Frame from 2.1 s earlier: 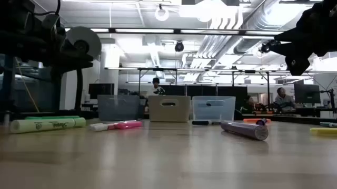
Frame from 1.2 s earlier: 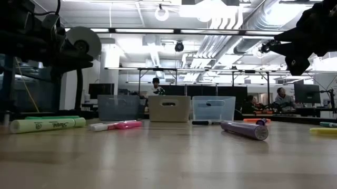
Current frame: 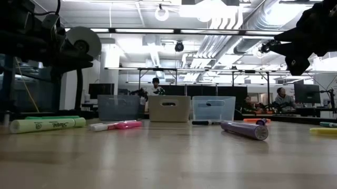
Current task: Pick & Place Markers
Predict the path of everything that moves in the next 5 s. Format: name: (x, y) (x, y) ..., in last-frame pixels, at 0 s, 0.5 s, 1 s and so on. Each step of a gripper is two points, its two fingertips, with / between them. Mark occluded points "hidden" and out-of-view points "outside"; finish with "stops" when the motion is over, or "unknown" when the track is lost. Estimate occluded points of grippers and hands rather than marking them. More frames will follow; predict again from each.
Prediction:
robot's right gripper: (275, 39)/(270, 47) (275, 39)/(270, 47) (275, 39)/(270, 47) (272, 33)/(268, 42) (270, 31)/(266, 40) (267, 13)/(266, 17) (270, 16)/(272, 17) (276, 37)/(277, 39) (275, 62)/(275, 63) (266, 85)/(265, 85) (257, 99)/(256, 99)

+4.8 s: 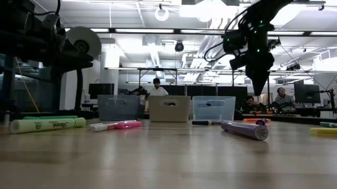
orange highlighter: (257, 121) (257, 121) (257, 121) (257, 121) (257, 121) (257, 121) (257, 121) (257, 121) (256, 120) (255, 119) (249, 102)
robot's right gripper: (258, 96)/(257, 96) (256, 103)/(255, 103) (254, 112)/(251, 111) (258, 113)/(255, 114) (263, 122)/(260, 122) (261, 122)/(258, 121) (261, 121)/(258, 120) (260, 123)/(258, 123) (259, 123)/(258, 123) (258, 121)/(257, 121) (251, 104)/(252, 104)

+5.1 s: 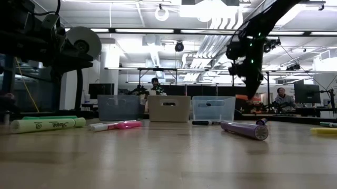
orange highlighter: (248, 98) (232, 78) (213, 81) (212, 97) (213, 104) (210, 119) (203, 119) stops
robot's right gripper: (249, 99)/(250, 99) (233, 80)/(233, 80) (210, 83)/(212, 84) (211, 100)/(213, 101) (214, 101)/(216, 102) (216, 103)/(221, 104) (219, 79)/(223, 81) (274, 82)/(275, 84) (332, 105)/(327, 108) outside/(335, 119) outside/(327, 127)

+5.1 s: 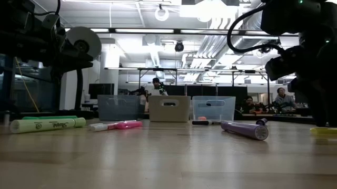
yellow highlighter: (331, 131) (331, 131) (331, 131) (330, 131) (329, 131) (289, 117) (264, 105) (244, 94) (224, 84) (212, 92) (213, 101)
robot's right gripper: outside/(324, 127) outside outside outside (330, 139)/(330, 139) (275, 118)/(276, 118) (227, 78)/(228, 79) (215, 69)/(216, 70) (214, 77)/(215, 78) (206, 90)/(208, 91) (207, 98)/(209, 100)

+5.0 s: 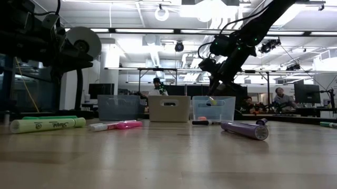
yellow highlighter: (213, 101) (213, 102) (209, 119) stops
robot's right gripper: (207, 98)/(209, 100) (208, 99)/(210, 101) (209, 100)/(212, 102) (208, 92)/(210, 93) (211, 80)/(213, 82) (239, 85)/(242, 86) (263, 100)/(268, 101) (252, 106)/(269, 108) (252, 117)/(271, 118) (254, 124)/(272, 124) (259, 131)/(278, 132)

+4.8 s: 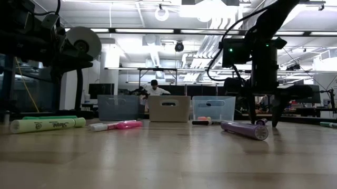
dark purple marker: (262, 123) (266, 123) (270, 118) (274, 110) (246, 78) (216, 58) (197, 53) (187, 61) (178, 71) (173, 77) hidden
robot's left gripper: (92, 67)/(93, 63) (92, 67)/(93, 63) (92, 67)/(93, 63) (92, 67)/(93, 63) (92, 67)/(93, 63) (93, 63)/(93, 58) (94, 58)/(95, 53) (94, 57)/(95, 52) (93, 59)/(95, 54) (92, 63)/(94, 58) (92, 65)/(93, 61)
robot's right gripper: (256, 130)/(275, 132) (263, 132)/(278, 132) (275, 132)/(280, 132) (280, 113)/(283, 114) (255, 84)/(257, 85) (209, 54)/(211, 56) (194, 56)/(196, 59) (181, 62)/(183, 65) (169, 78)/(171, 81) (173, 87)/(176, 89) (171, 95)/(174, 97)

